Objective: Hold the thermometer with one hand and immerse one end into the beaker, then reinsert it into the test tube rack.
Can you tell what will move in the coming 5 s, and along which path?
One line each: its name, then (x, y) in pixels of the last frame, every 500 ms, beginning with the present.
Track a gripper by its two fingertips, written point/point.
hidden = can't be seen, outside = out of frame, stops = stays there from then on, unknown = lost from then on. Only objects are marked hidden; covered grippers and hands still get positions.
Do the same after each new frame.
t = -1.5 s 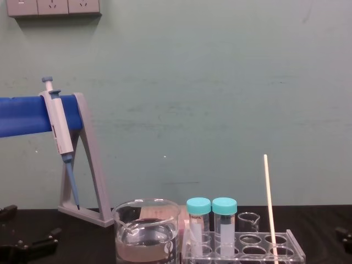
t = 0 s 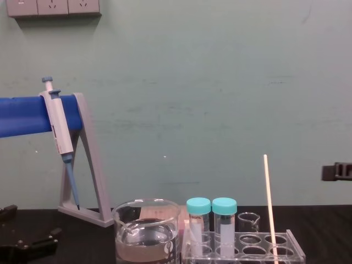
thin white thermometer rod: (272, 223) (272, 223) (272, 223) (271, 223) (271, 222) (270, 222) (271, 220) (272, 205) (278, 170) (272, 110) (223, 82)
right black gripper: (324, 173)/(351, 182) (287, 174)/(317, 185) (251, 175)/(281, 188) (252, 178)/(274, 187) (254, 182)/(267, 187) (255, 185)/(260, 186) (257, 184)/(261, 185) (259, 169)/(263, 170) (265, 134)/(268, 135) (258, 74)/(262, 75) (210, 46)/(213, 47)

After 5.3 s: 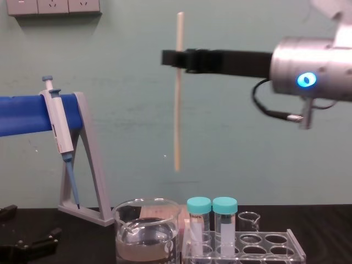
thin white thermometer rod: (178, 92) (162, 130) (146, 168) (143, 187) (147, 189) stops
right black gripper: (163, 57)/(167, 58) (148, 95)/(151, 95) (132, 133)/(136, 132) (129, 151)/(133, 149) (132, 153)/(136, 151) stops

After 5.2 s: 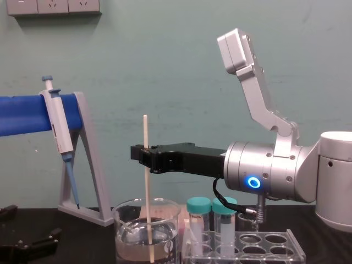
thin white thermometer rod: (147, 189) (147, 189) (147, 189) (147, 189) (147, 189) (147, 189) (147, 182) (165, 164) (213, 135) (261, 106) (280, 125)
right black gripper: (133, 153)/(136, 151) (133, 153)/(136, 151) (133, 153)/(136, 151) (133, 153)/(136, 151) (133, 153)/(136, 151) (133, 153)/(136, 151) (132, 146)/(136, 145) (151, 129)/(155, 128) (199, 102)/(204, 101) (248, 76)/(252, 74) (266, 93)/(271, 92)

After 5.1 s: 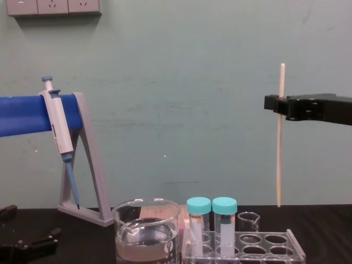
thin white thermometer rod: (279, 135) (278, 139) (276, 148) (273, 165) (273, 178) (270, 190) (270, 199) (267, 205) (267, 209) (266, 218) (266, 219)
right black gripper: (266, 103)/(271, 102) (263, 106)/(268, 105) (262, 114)/(266, 113) (260, 132)/(264, 131) (259, 146)/(263, 144) (256, 159)/(260, 157) (256, 167)/(261, 166) (254, 173)/(259, 172) (253, 175)/(260, 173) (247, 175)/(268, 168) (275, 177)/(298, 170)

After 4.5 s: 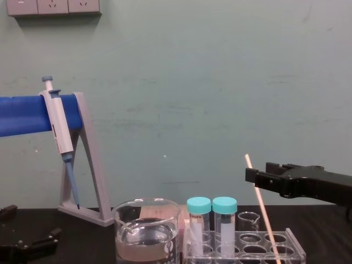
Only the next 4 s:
right black gripper: (247, 175)/(268, 168) (275, 177)/(298, 170) (303, 179)/(328, 173) (325, 181)/(351, 174) (324, 179)/(351, 172) stops

